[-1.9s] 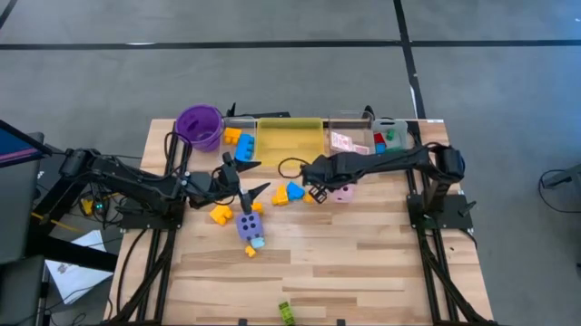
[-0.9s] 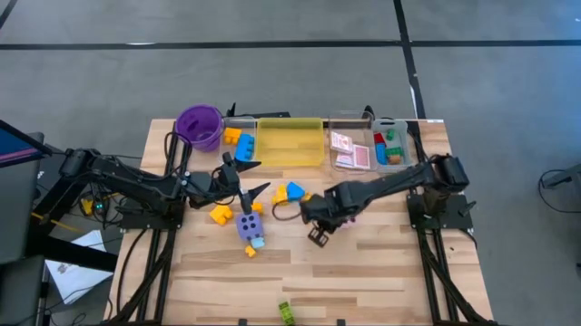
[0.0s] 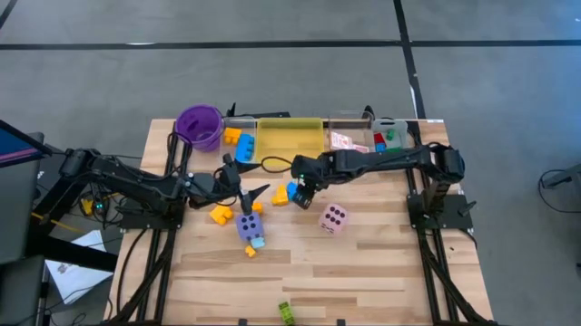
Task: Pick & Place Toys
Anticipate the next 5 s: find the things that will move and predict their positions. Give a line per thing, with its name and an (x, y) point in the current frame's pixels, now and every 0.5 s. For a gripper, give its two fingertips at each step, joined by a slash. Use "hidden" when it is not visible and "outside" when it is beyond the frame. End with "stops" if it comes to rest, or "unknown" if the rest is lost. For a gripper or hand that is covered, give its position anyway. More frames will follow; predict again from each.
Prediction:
blue block: (295, 191) (295, 191) (295, 191) (295, 191) hidden hidden hidden (322, 178) stops
robot's left gripper: (261, 165)/(270, 184) (261, 165)/(270, 184) (261, 166)/(270, 185) (261, 167)/(269, 185) (261, 166)/(269, 185) (260, 165)/(269, 183) (258, 159)/(268, 176) (247, 161)/(254, 176) (244, 179)/(252, 197) (228, 183)/(239, 198) (209, 194)/(222, 209)
robot's right gripper: (299, 191)/(305, 182) (290, 193)/(302, 176) (289, 201)/(300, 185) (295, 202)/(306, 186) (294, 195)/(302, 184) (293, 196)/(297, 190) (299, 187)/(302, 183) (307, 173)/(308, 173) (337, 172)/(340, 169) (335, 167)/(349, 156) (341, 164)/(357, 154)

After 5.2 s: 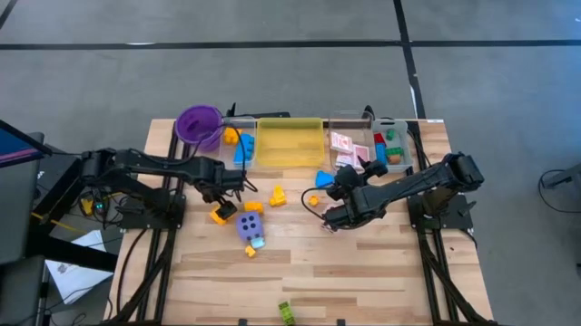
large yellow block: (221, 214) (221, 214) (221, 214) (222, 213) (227, 195) (232, 173) (238, 151) (240, 148) stops
robot's left gripper: (210, 196)/(223, 211) (214, 205)/(227, 220) (209, 207)/(222, 221) (212, 210)/(222, 221) (221, 206)/(230, 217) (224, 167)/(237, 173) (228, 142)/(244, 149) (247, 158)/(258, 169) (257, 178)/(266, 193) (266, 199)/(273, 214) (273, 208)/(274, 226)
robot's right gripper: (342, 165)/(357, 155) (341, 163)/(357, 154) (340, 163)/(356, 154) (340, 163)/(356, 154) (339, 162)/(356, 153) (338, 161)/(355, 152) (338, 160)/(354, 151) (337, 160)/(354, 151) (334, 165)/(350, 154) (327, 164)/(342, 154) (324, 183)/(337, 170)

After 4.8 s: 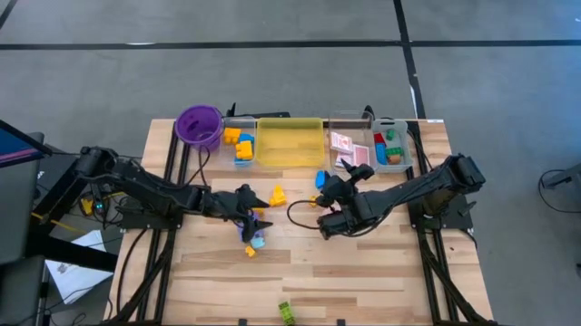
pink die: (333, 218) (333, 218) (333, 218) (333, 218) (333, 218) (326, 221) (315, 227) (298, 229) stops
robot's left gripper: (270, 207)/(273, 224) (274, 199)/(276, 219) (276, 191)/(280, 210) (276, 173)/(282, 190) (276, 171)/(282, 187) (280, 172)/(286, 185) (280, 173)/(287, 186) (281, 176)/(287, 191) (276, 182)/(282, 196) (276, 182)/(282, 196) (269, 192)/(273, 208)
robot's right gripper: (326, 170)/(341, 159) (323, 211)/(334, 195) (346, 213)/(359, 198) (353, 220)/(359, 204) (355, 223)/(358, 206) (352, 222)/(355, 206) (323, 234)/(321, 217) (314, 234)/(312, 219) (316, 232)/(319, 215) (317, 232)/(322, 213) (316, 237)/(321, 215)

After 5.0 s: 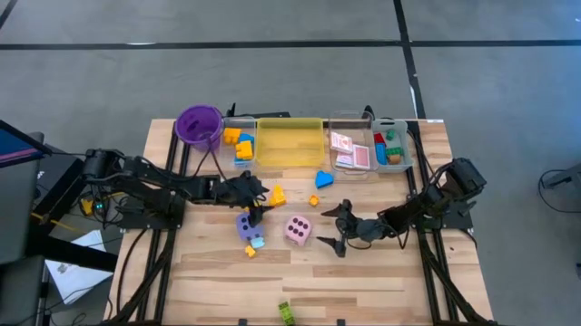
purple die: (250, 225) (250, 227) (253, 233) (252, 239) (252, 241) (253, 240) (253, 239) (251, 244) (249, 248) stops
light blue block: (257, 243) (257, 243) (261, 250) (261, 256) (262, 258) (262, 258) (262, 258) (263, 261) stops
small yellow block: (251, 251) (251, 251) (251, 253) (250, 259) (250, 260) (250, 261) (250, 261) (248, 265) (247, 268) stops
robot's left gripper: (269, 192)/(273, 208) (269, 205)/(273, 219) (279, 219)/(279, 219) (278, 226)/(278, 226) (279, 227)/(279, 227) (276, 222)/(276, 222) (276, 219)/(276, 219) (275, 227)/(275, 227) (277, 234)/(277, 234) stops
robot's right gripper: (316, 237)/(321, 215) (305, 242)/(309, 218) (300, 232)/(306, 209) (300, 228)/(307, 206) (301, 236)/(306, 214) (305, 235)/(309, 213) (304, 235)/(310, 214) (303, 240)/(309, 219) (303, 240)/(309, 219) (303, 237)/(309, 215) (301, 236)/(307, 213)

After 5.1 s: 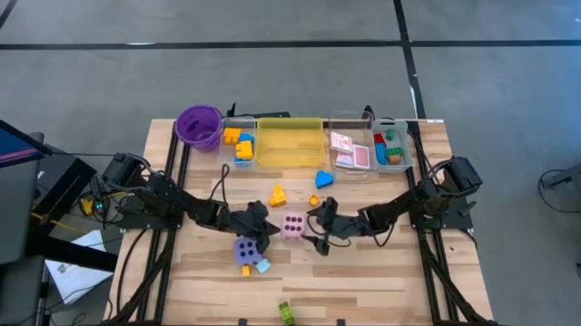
pink die: (293, 225) (293, 225) (291, 223) (294, 216) (314, 174) (323, 144) (319, 128) (310, 128) (303, 134) (300, 135) (293, 131)
robot's left gripper: (279, 230)/(279, 230) (279, 229)/(279, 229) (278, 229)/(278, 229) (278, 225)/(278, 225) (272, 193)/(272, 193) (268, 167)/(268, 167) (261, 158)/(261, 158) (256, 141)/(256, 141) (256, 136)/(256, 136) (255, 138)/(255, 138) (255, 141)/(255, 141)
robot's right gripper: (301, 235)/(307, 213) (293, 238)/(298, 216) (288, 232)/(296, 210) (290, 227)/(299, 205) (305, 182)/(325, 165) (313, 149)/(336, 138) (315, 124)/(336, 115) (307, 140)/(322, 125) (299, 146)/(308, 126) (301, 146)/(307, 126) (295, 128)/(303, 106)

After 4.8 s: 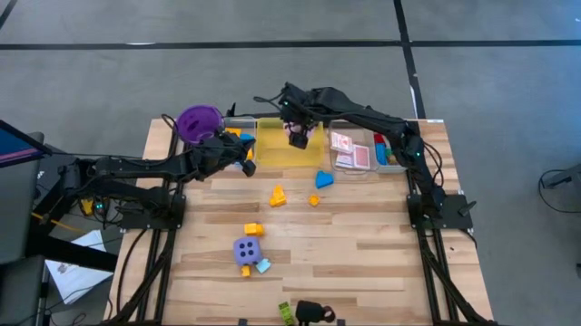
pink die: (298, 129) (287, 135) (285, 139) (288, 129) (285, 135) (281, 135) (279, 137) (285, 142) (287, 139) (285, 144) (285, 145)
robot's left gripper: (255, 140)/(255, 140) (255, 141)/(255, 141) (256, 141)/(256, 141) (256, 141)/(256, 141) (256, 141)/(256, 141) (256, 140)/(256, 140) (256, 140)/(256, 140) (256, 140)/(256, 140) (257, 139)/(257, 139) (271, 137)/(271, 137) (278, 140)/(278, 140)
robot's right gripper: (295, 135)/(302, 114) (286, 143)/(293, 124) (284, 146)/(289, 129) (287, 137)/(295, 118) (285, 145)/(290, 125) (282, 143)/(288, 124) (279, 149)/(285, 130) (284, 152)/(288, 130) (288, 147)/(292, 125) (285, 153)/(288, 131) (285, 154)/(287, 131)

